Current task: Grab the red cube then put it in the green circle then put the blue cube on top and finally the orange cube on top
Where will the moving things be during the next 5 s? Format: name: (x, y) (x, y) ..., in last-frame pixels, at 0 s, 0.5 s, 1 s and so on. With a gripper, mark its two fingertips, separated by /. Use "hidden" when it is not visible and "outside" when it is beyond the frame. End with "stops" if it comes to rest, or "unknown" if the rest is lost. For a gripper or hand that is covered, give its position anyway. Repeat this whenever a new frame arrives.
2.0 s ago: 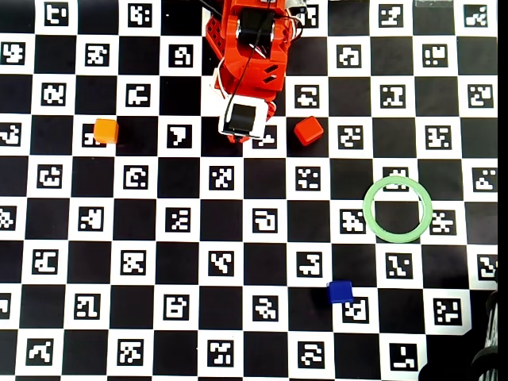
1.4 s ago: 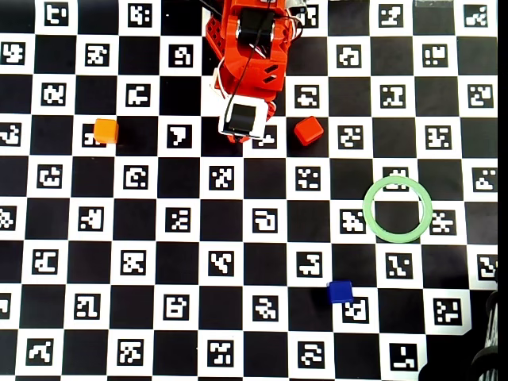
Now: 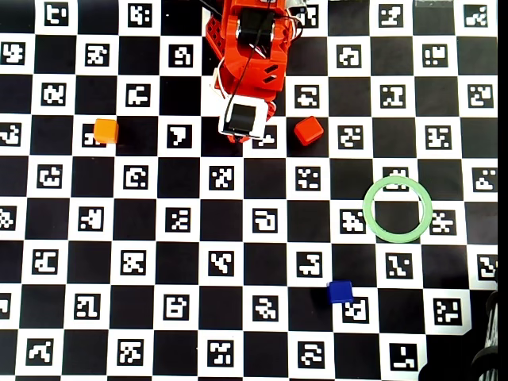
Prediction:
red robot gripper: (240, 141)/(233, 141) (240, 141)/(233, 141) (240, 141)/(233, 141) (240, 141)/(233, 141) (240, 141)/(233, 141) (242, 141)/(234, 140) (249, 139)/(244, 134) (256, 138)/(253, 128) (256, 144)/(257, 125) (252, 155)/(259, 125) (248, 166)/(261, 124)

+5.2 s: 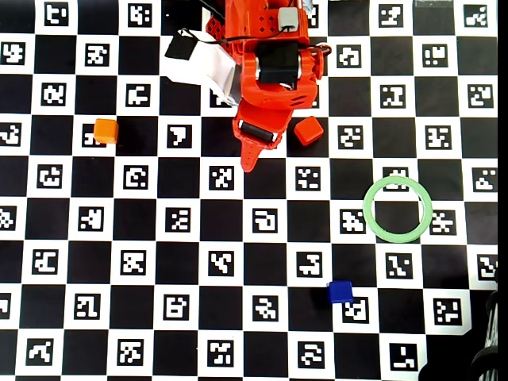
red robot gripper: (247, 170)/(262, 124) (278, 165)/(286, 119) (309, 160)/(310, 115) (312, 157)/(308, 115) (316, 156)/(307, 116) (322, 156)/(309, 117) (326, 156)/(309, 118) (330, 156)/(309, 120) (327, 154)/(309, 122) (318, 151)/(307, 125) (314, 145)/(305, 122)

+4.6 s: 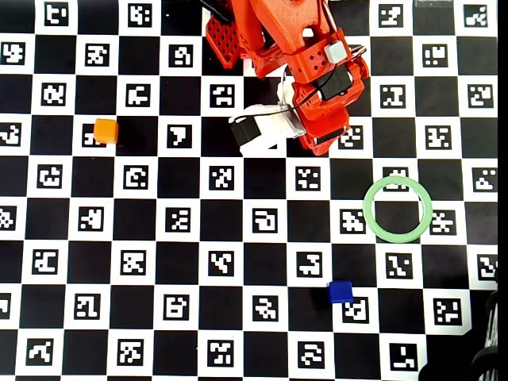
red cube: (311, 136) (308, 132) (315, 136) (337, 145) (364, 172) (386, 189) (408, 206) (404, 210) (399, 210) (395, 208) (394, 205)
red robot gripper: (317, 150)/(307, 125) (313, 144)/(304, 121) (319, 148)/(311, 125) (340, 157)/(333, 133) (367, 185)/(363, 160) (388, 202)/(385, 177) (409, 219)/(408, 194) (405, 222)/(404, 198) (400, 222)/(400, 198) (394, 221)/(397, 196) (392, 227)/(396, 193)

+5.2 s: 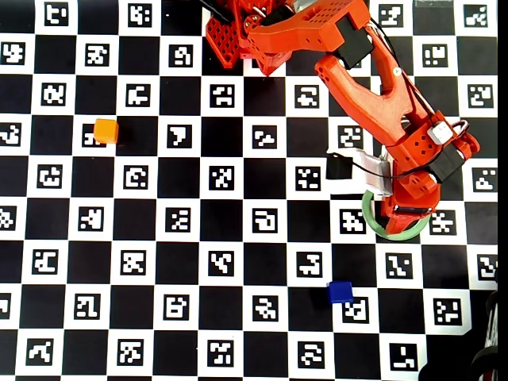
red robot gripper: (391, 232)/(396, 192) (394, 237)/(397, 191) (401, 241)/(404, 194) (394, 255)/(395, 202) (384, 286)/(382, 231) (374, 318)/(369, 259) (348, 332)/(346, 275) (345, 339)/(343, 280) (347, 332)/(344, 278) stops

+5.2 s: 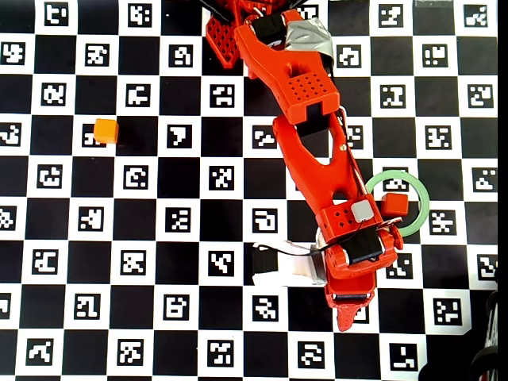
blue cube: hidden hidden hidden hidden hidden hidden hidden (414, 194) (404, 202) stops
red robot gripper: (343, 330)/(341, 280) (343, 311)/(341, 281) (344, 305)/(341, 281) (351, 279)/(348, 254) (359, 246)/(358, 221) (367, 214)/(368, 188) (389, 211)/(390, 185) (414, 209)/(414, 183) (403, 217)/(405, 190) stops

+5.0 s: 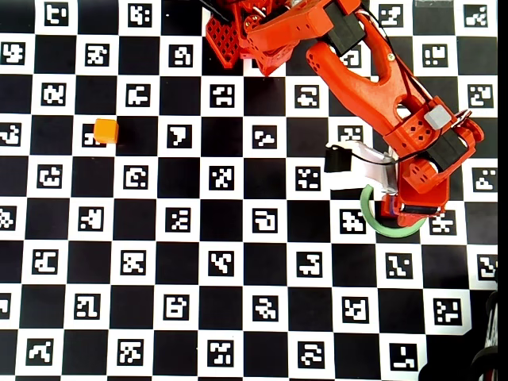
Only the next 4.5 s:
red robot gripper: (401, 216)/(403, 190) (398, 215)/(401, 189) (395, 227)/(401, 187) (395, 233)/(404, 184) (403, 239)/(408, 183) (373, 244)/(375, 184) (259, 239)/(264, 182) (145, 200)/(151, 147) (102, 170)/(107, 121) (98, 157)/(101, 114)

